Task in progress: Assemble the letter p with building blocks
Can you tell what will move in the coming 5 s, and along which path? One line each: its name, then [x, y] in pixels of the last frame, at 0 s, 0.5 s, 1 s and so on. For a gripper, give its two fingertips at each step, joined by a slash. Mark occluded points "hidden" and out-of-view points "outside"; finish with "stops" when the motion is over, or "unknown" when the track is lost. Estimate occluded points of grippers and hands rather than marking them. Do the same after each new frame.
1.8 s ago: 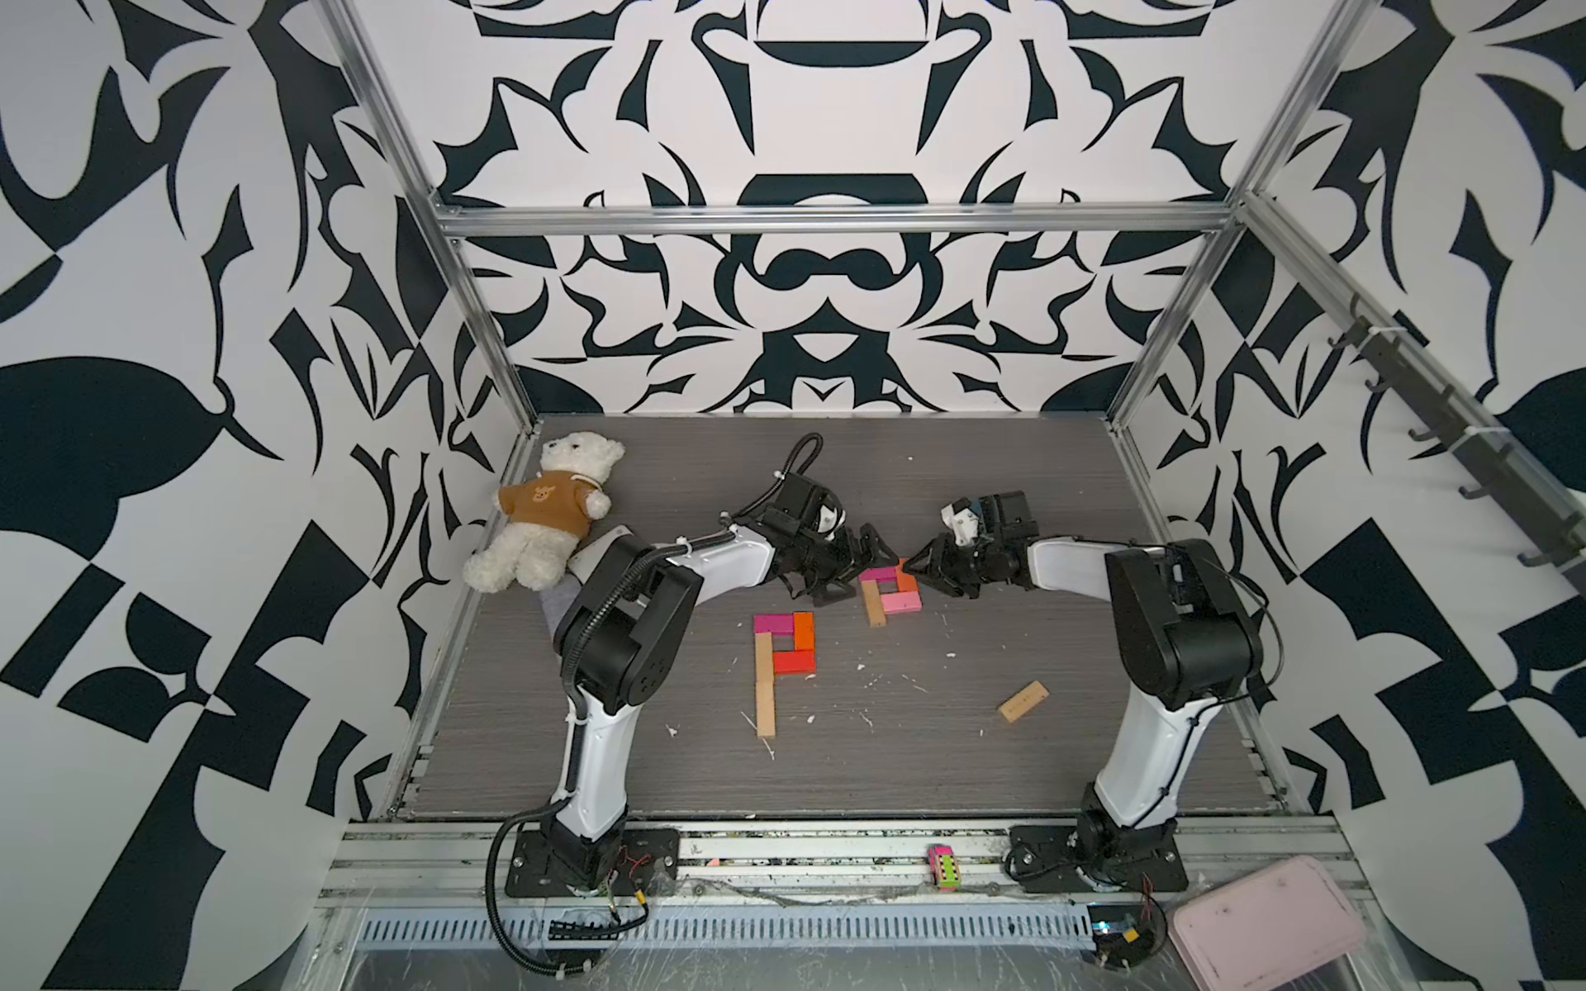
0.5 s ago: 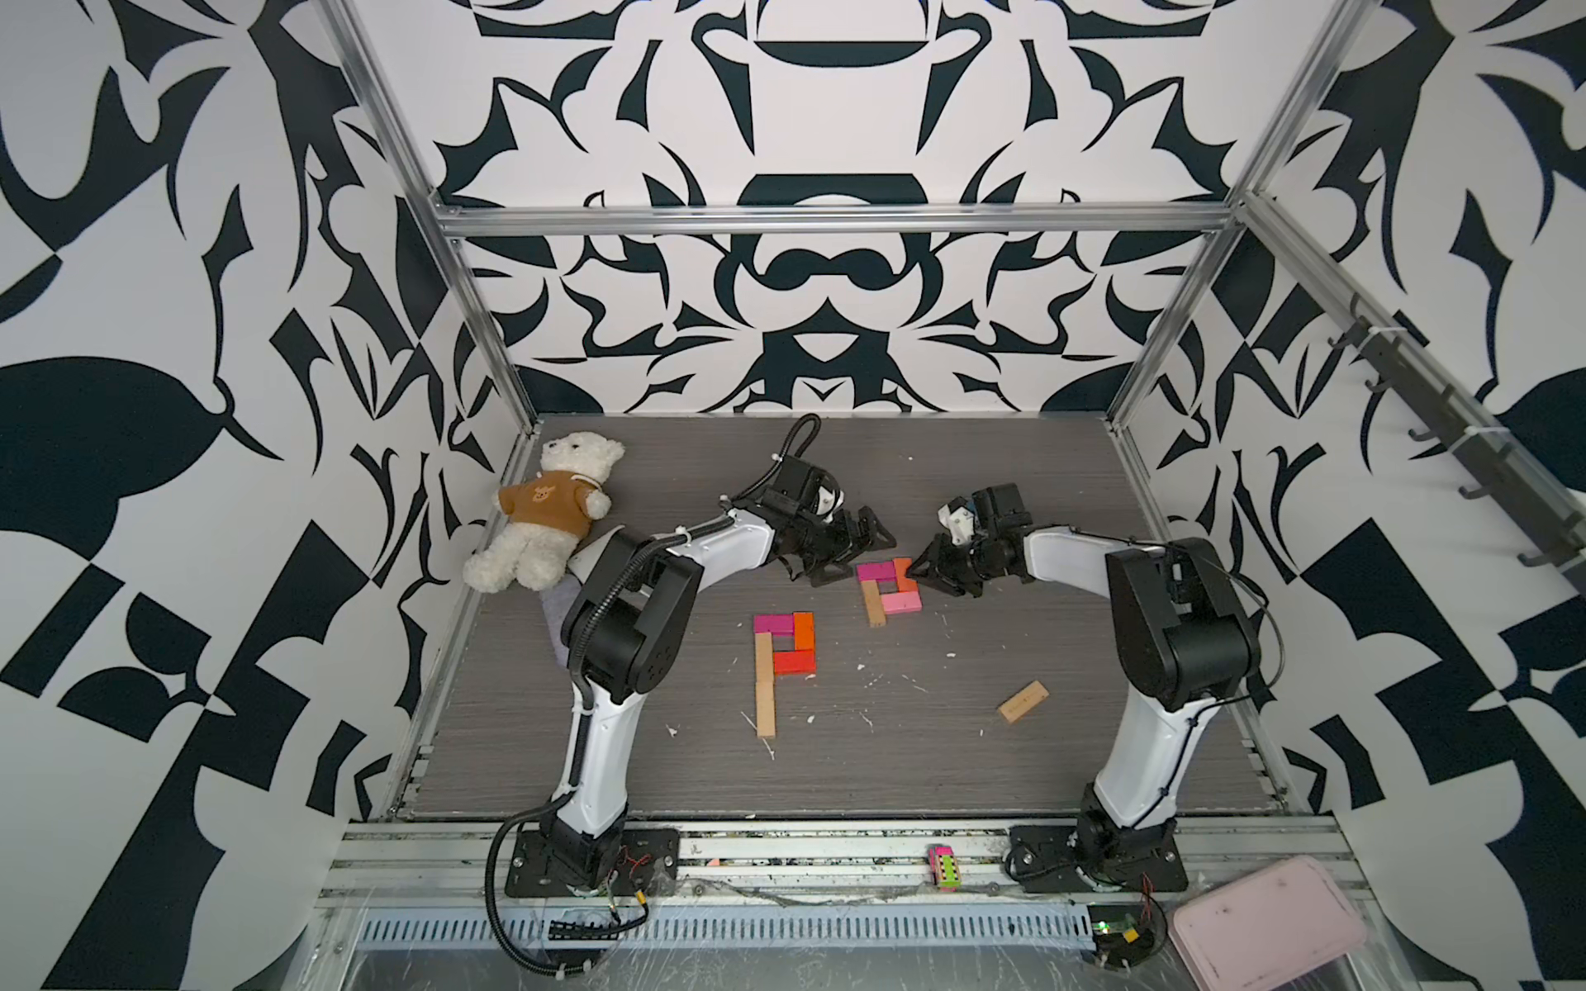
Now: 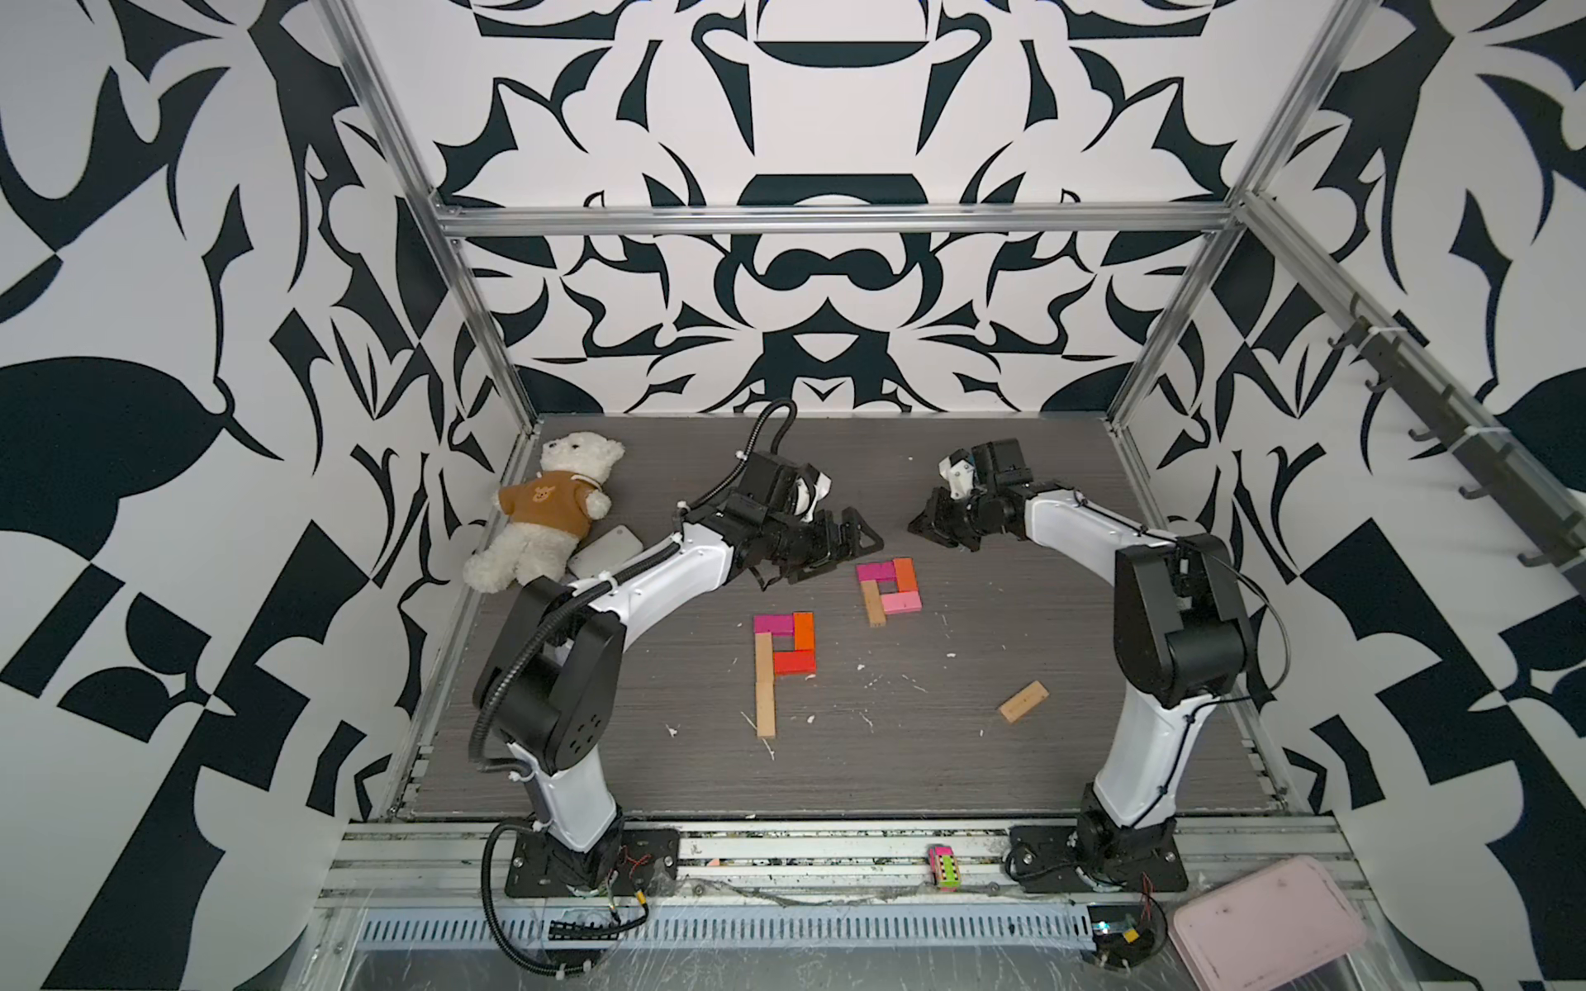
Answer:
left gripper: [845, 570]/[885, 545] [839, 578]/[878, 556] [835, 582]/[875, 562] [835, 582]/[875, 562] [835, 582]/[875, 562] [838, 580]/[877, 560] [843, 583]/[859, 568] [832, 602]/[838, 588] [815, 624]/[823, 609] stops
right gripper: [917, 535]/[907, 525] [907, 548]/[897, 540] [901, 554]/[891, 547] [899, 553]/[889, 546] [898, 551]/[888, 543] [918, 529]/[909, 519] [987, 614]/[975, 599] [1014, 669]/[989, 646] [1021, 691]/[985, 660] [1008, 696]/[976, 671] [1006, 717]/[983, 704]

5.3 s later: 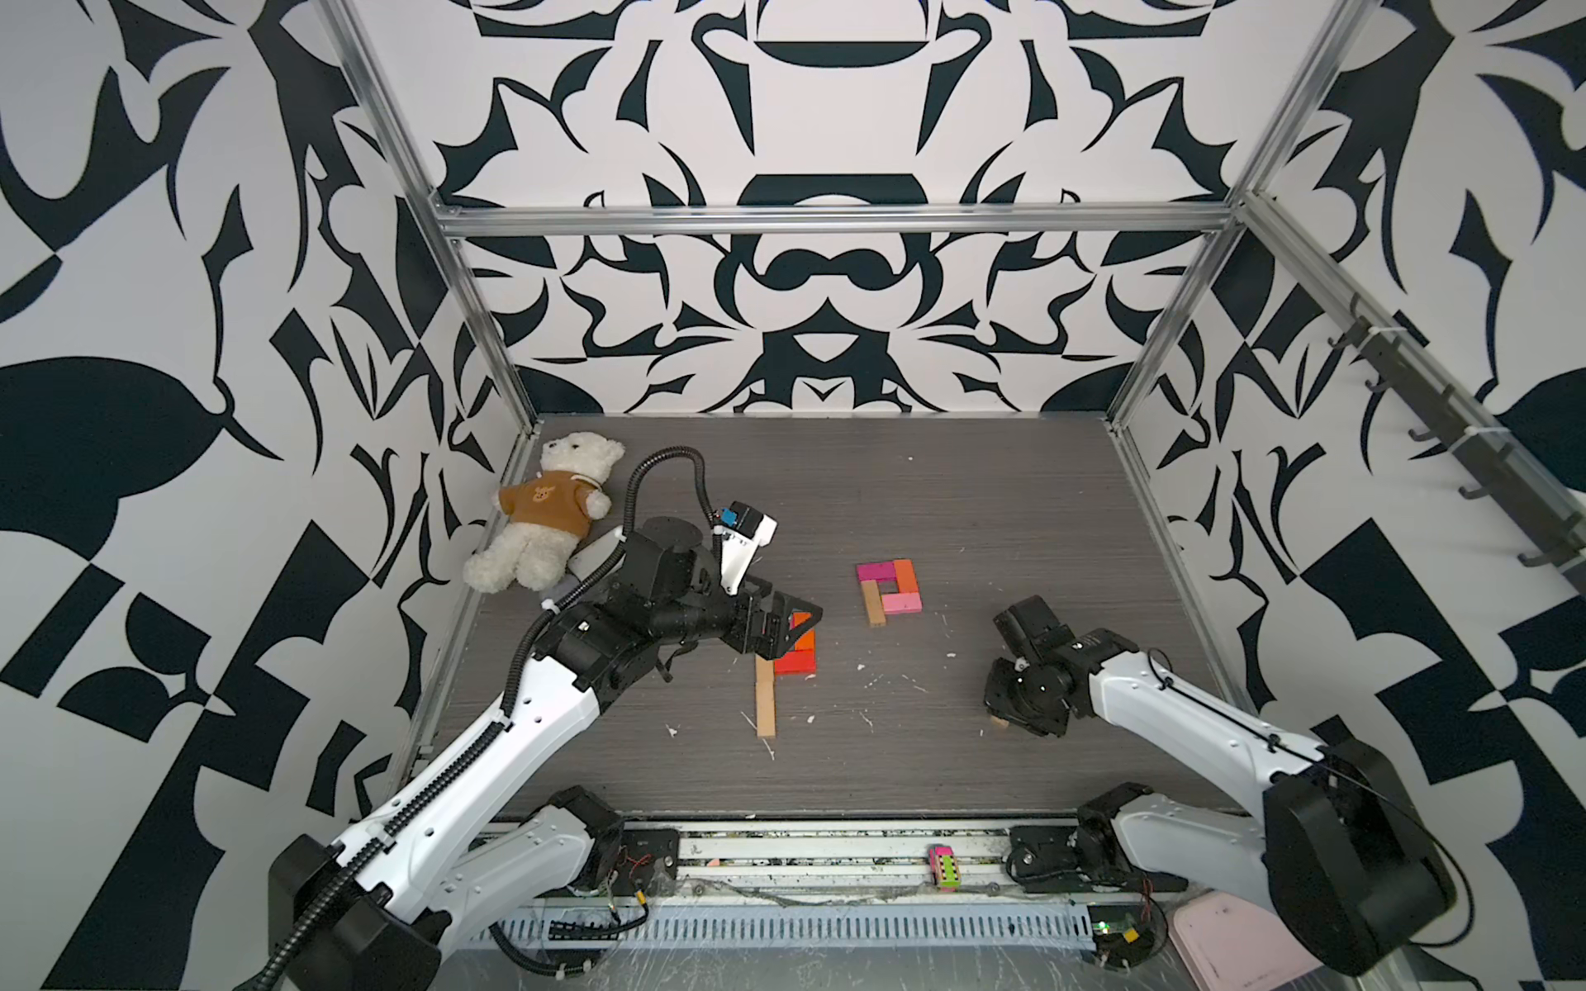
left gripper: [815, 624]/[823, 609] [815, 624]/[823, 609] [805, 634]/[813, 619] [793, 651]/[800, 636] [796, 662]/[804, 647] [806, 678]/[811, 665] stops
right gripper: [1006, 718]/[984, 706] [986, 716]/[967, 706] [912, 694]/[892, 686] [900, 685]/[880, 680] [895, 680]/[875, 677] [893, 679]/[873, 674] stops

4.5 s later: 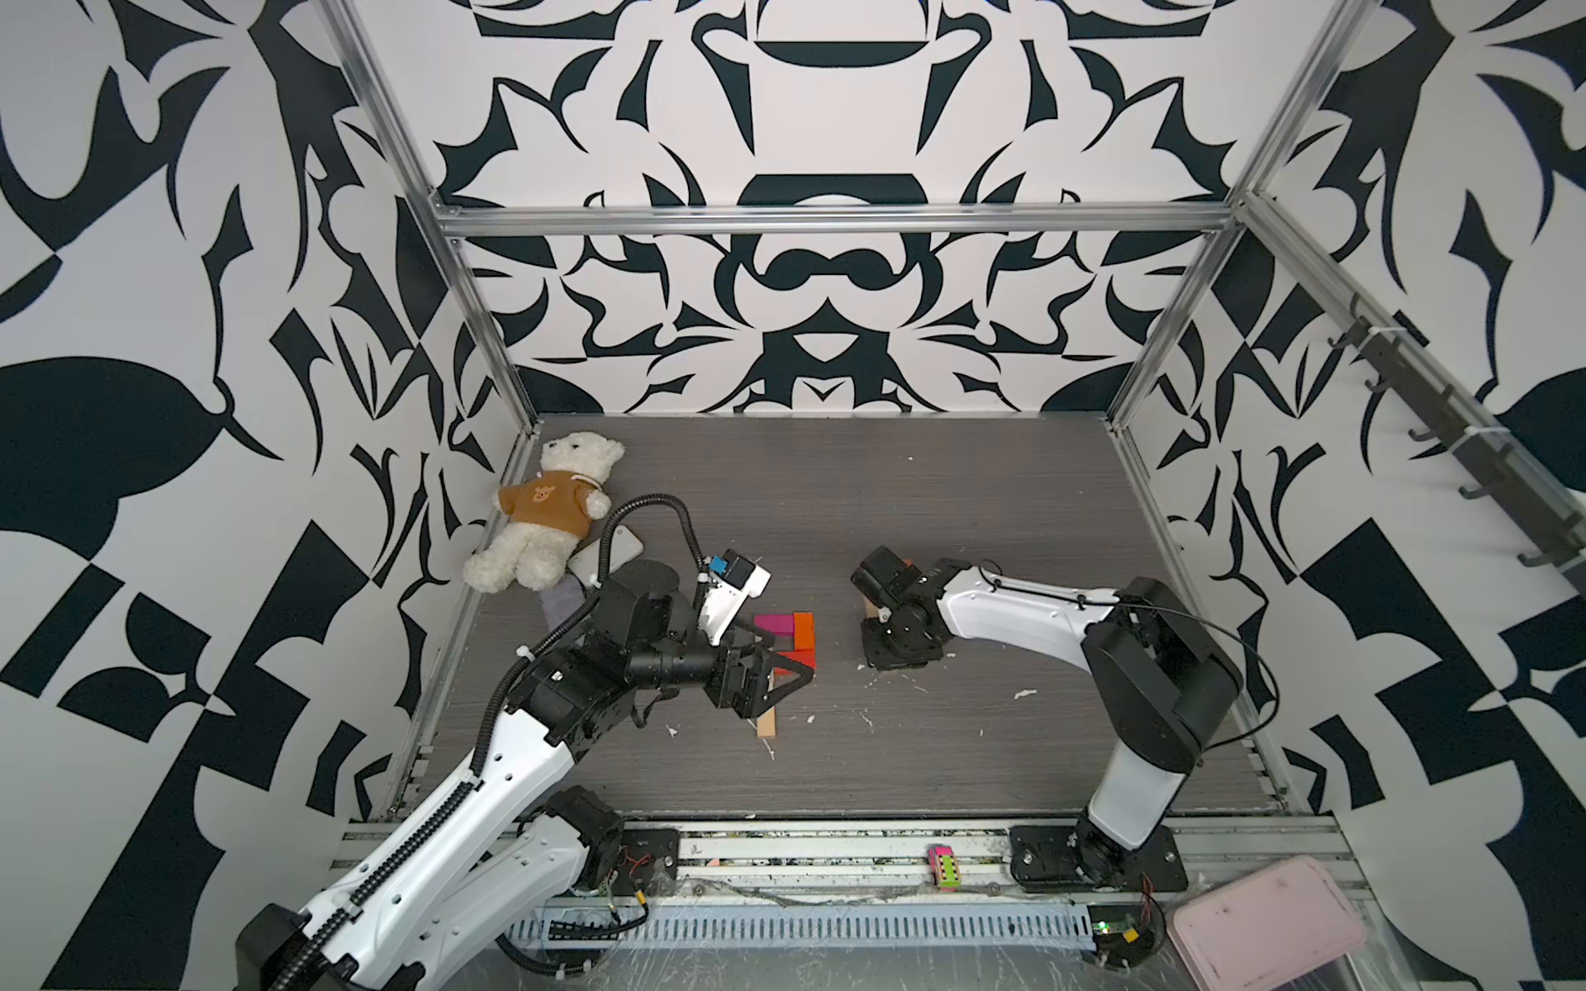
left gripper: [808, 681]/[815, 671] [808, 681]/[815, 671] [808, 681]/[815, 671] [808, 681]/[815, 671] [808, 681]/[815, 671] [808, 681]/[815, 671] [808, 681]/[815, 671] [808, 681]/[815, 671] [812, 658]/[819, 646] [775, 604]/[779, 574] [695, 576]/[709, 561]
right gripper: [892, 669]/[870, 664] [892, 668]/[870, 664] [892, 667]/[870, 664] [892, 666]/[870, 664] [892, 664]/[865, 662] [895, 664]/[862, 661] [893, 643]/[862, 642] [883, 597]/[862, 586] [894, 531]/[880, 510] [955, 522]/[944, 495] [992, 564]/[994, 527]

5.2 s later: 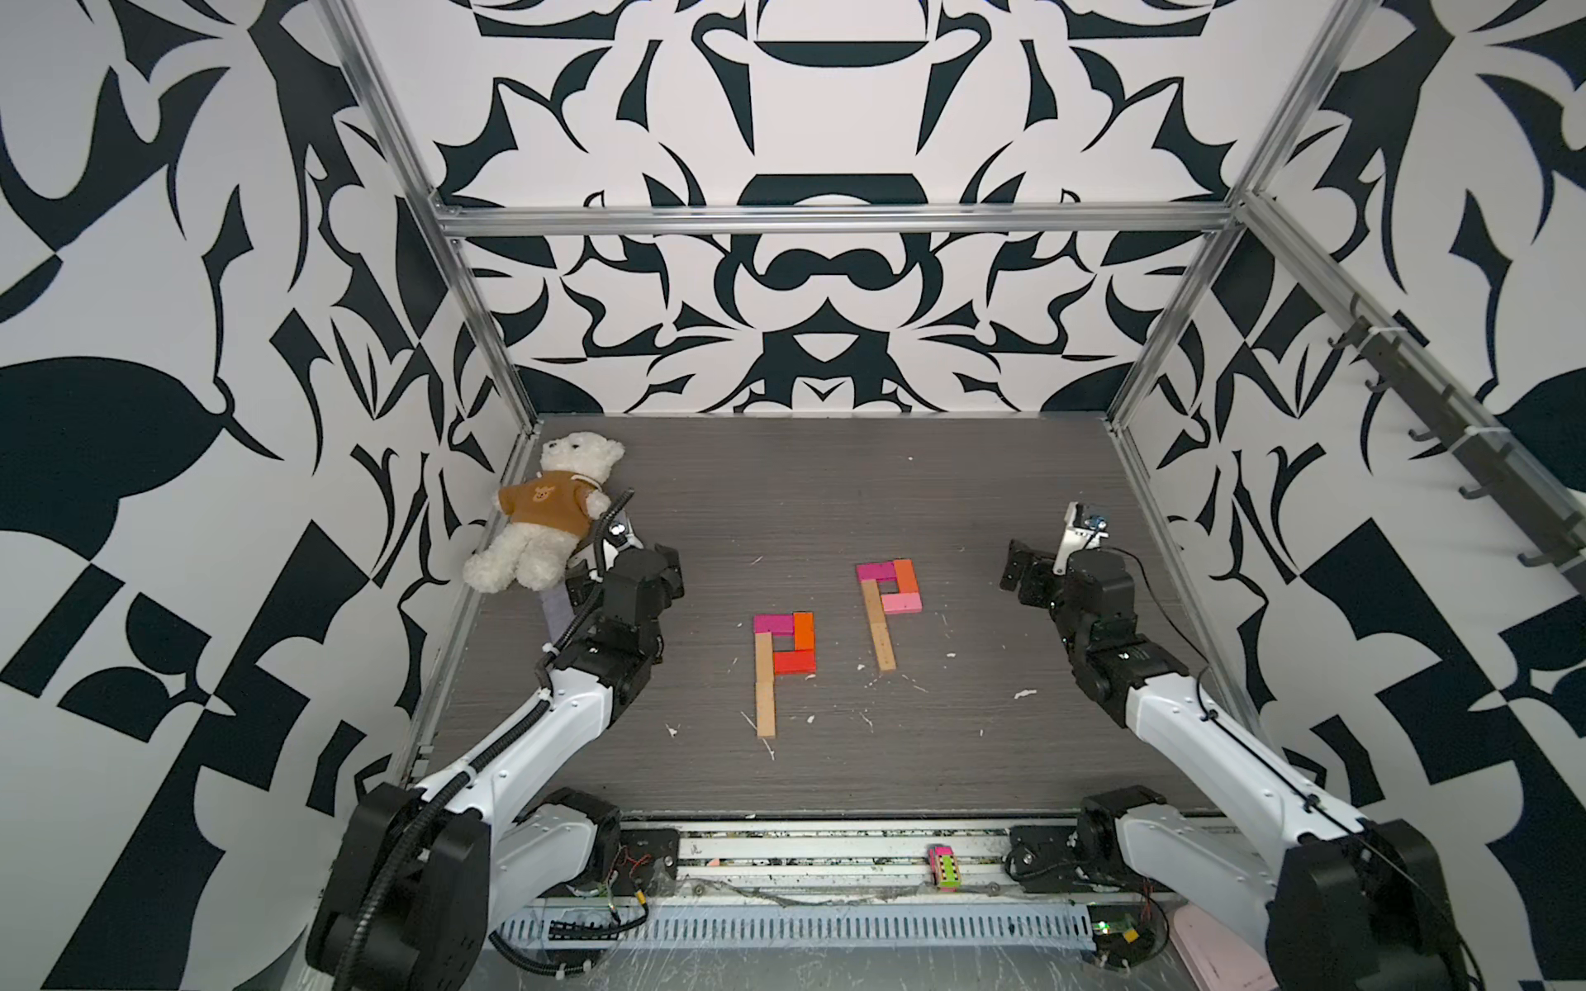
right gripper: [1004, 585]/[1011, 543] [1011, 607]/[1021, 567] [1004, 614]/[1011, 574] [997, 617]/[1002, 577] stops

